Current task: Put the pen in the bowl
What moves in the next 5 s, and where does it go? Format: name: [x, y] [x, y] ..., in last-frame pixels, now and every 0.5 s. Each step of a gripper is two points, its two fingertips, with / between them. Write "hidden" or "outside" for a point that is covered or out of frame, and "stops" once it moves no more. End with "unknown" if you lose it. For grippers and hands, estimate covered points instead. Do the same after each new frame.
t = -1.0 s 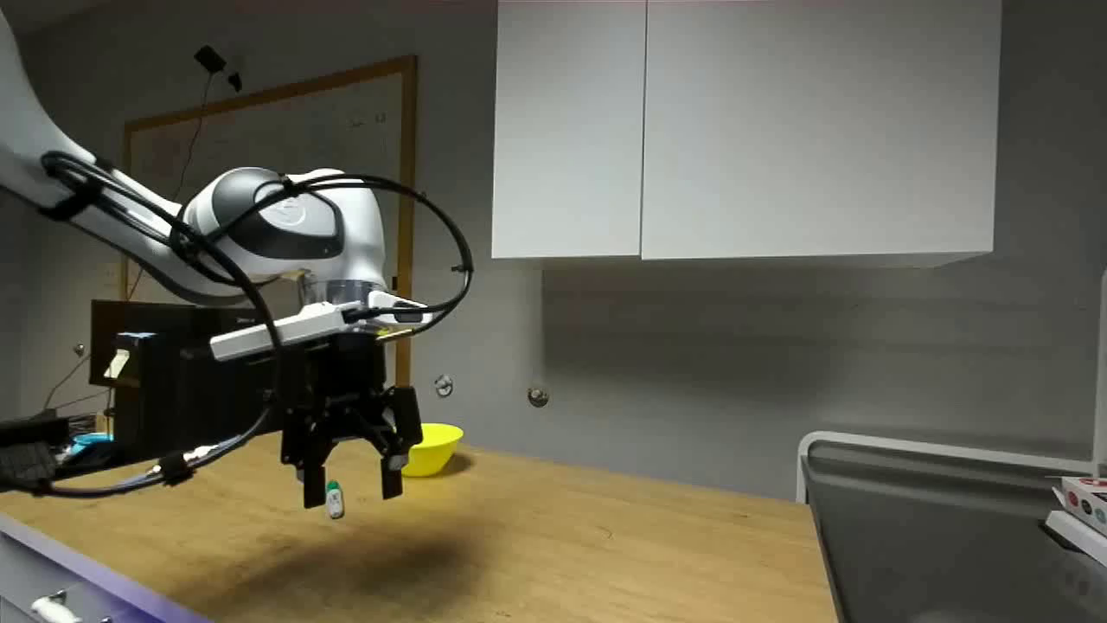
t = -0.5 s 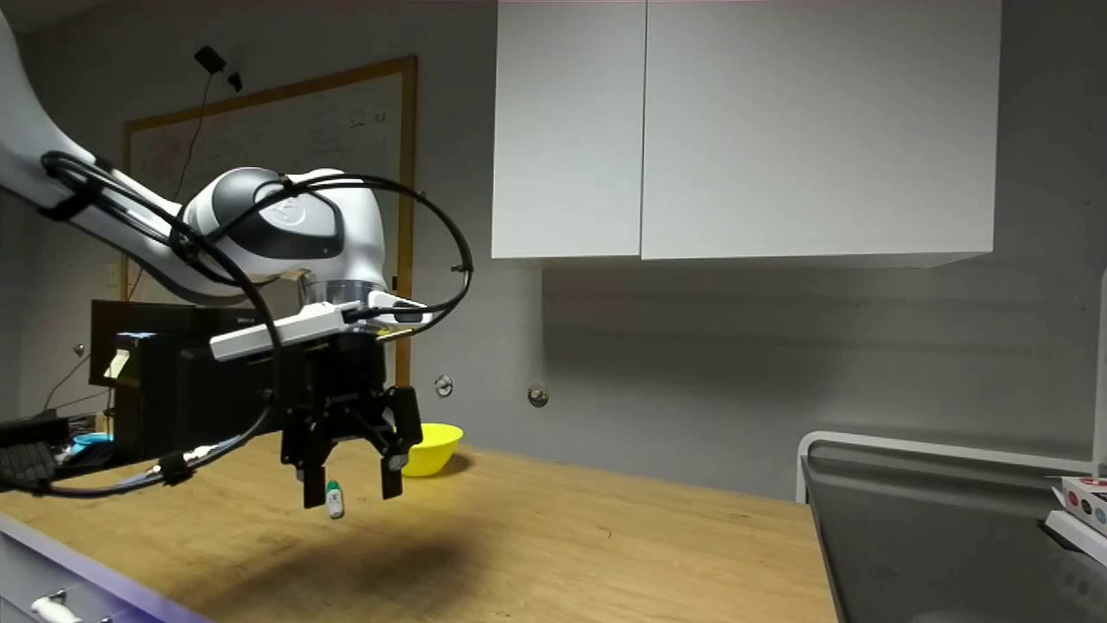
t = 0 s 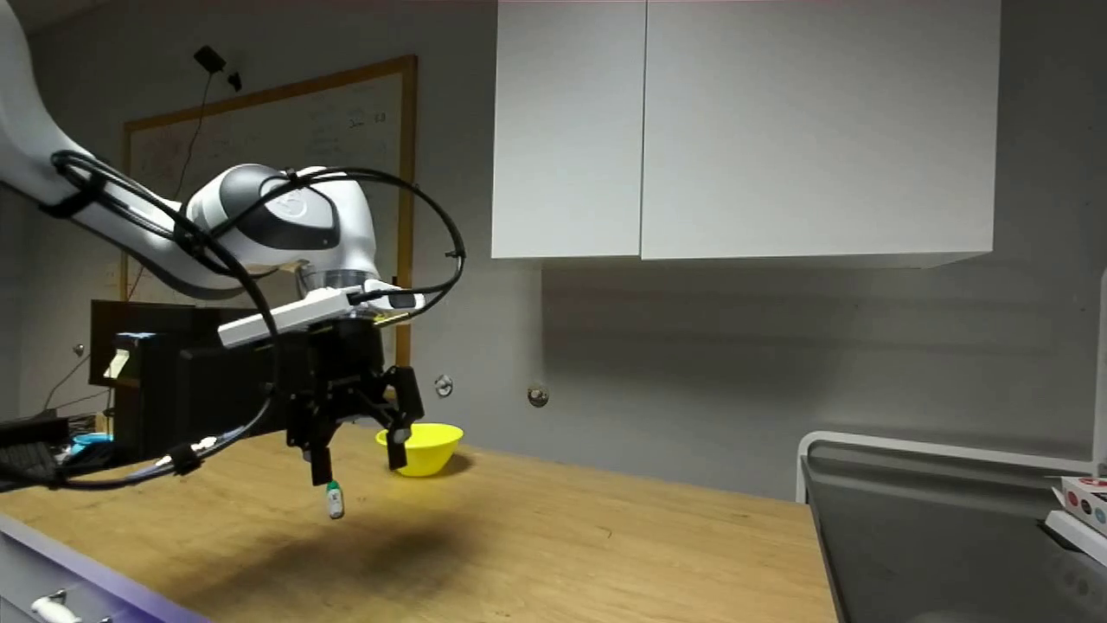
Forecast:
gripper: [396, 472]/[324, 488] [390, 398]/[327, 424] [380, 374]/[322, 394] [377, 401]/[321, 410] [373, 426]/[320, 430] [384, 436]/[333, 441] [396, 458]/[344, 466] [373, 482]/[317, 491] [366, 487]/[309, 497] [365, 493]/[309, 503] [355, 500]/[323, 507]

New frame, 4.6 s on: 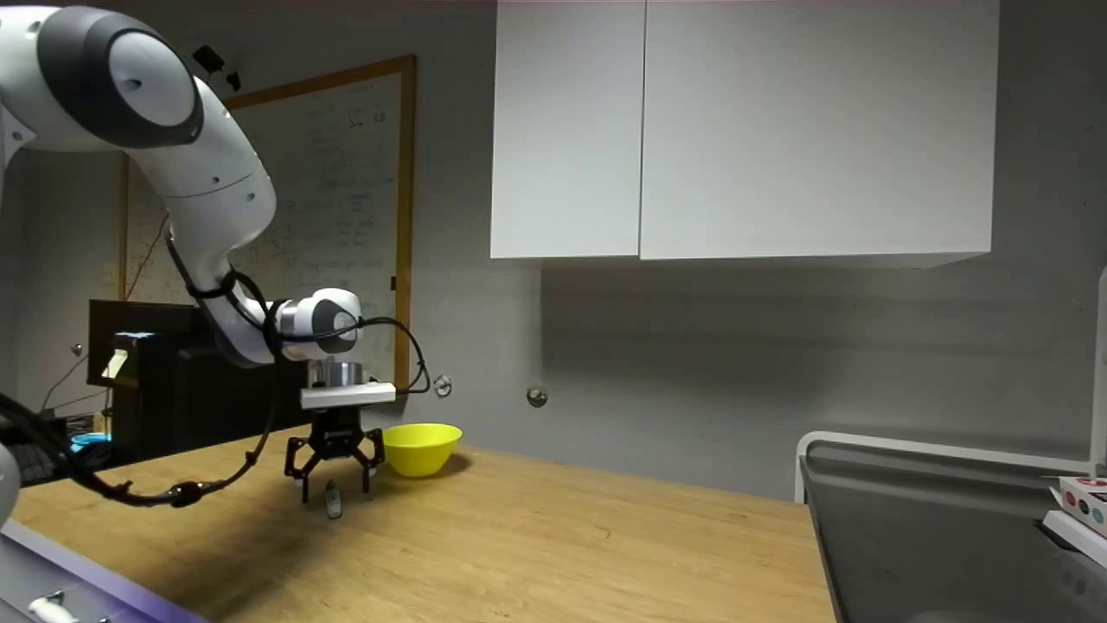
white marker with green cap: [334, 500] [340, 491] [347, 483] [355, 449] [368, 396] [387, 361] [398, 358] [399, 373] [410, 405] [426, 418] [430, 422]
gripper: [365, 493]/[309, 503] [353, 502]/[327, 507] [353, 499]/[338, 502] [366, 453]/[352, 458] [382, 395]/[369, 400] [402, 353]/[391, 358] [413, 354]/[402, 358] [405, 373]/[395, 376] [417, 407]/[407, 409] [433, 417]/[423, 419] [441, 425]/[431, 427]

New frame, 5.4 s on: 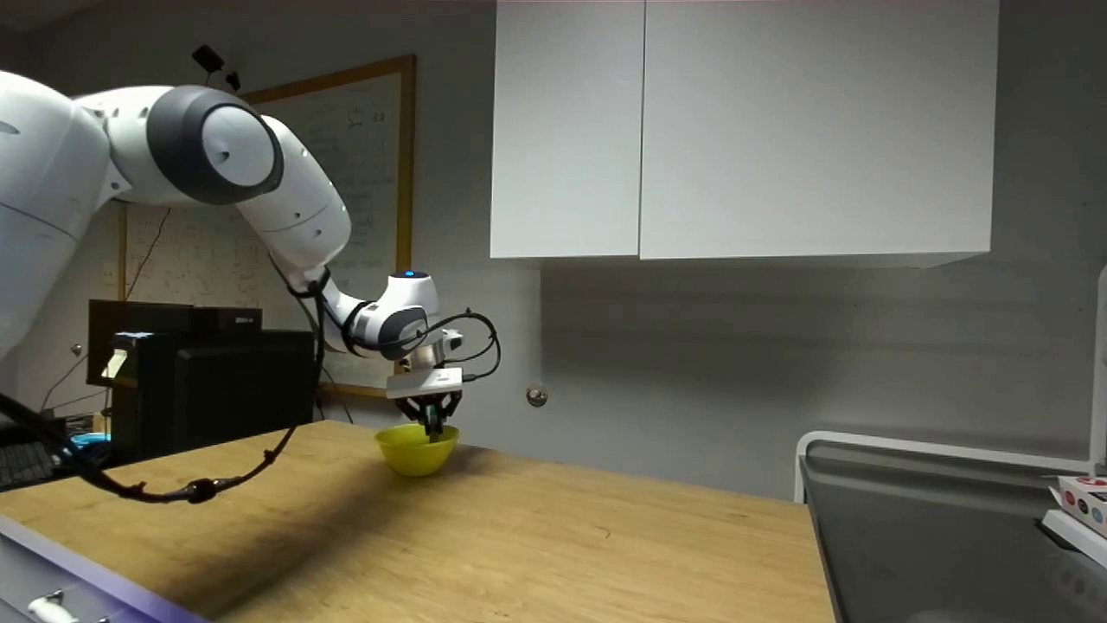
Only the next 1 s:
gripper: [441, 433]/[431, 434] [431, 426]/[413, 429] [436, 429]/[392, 436]

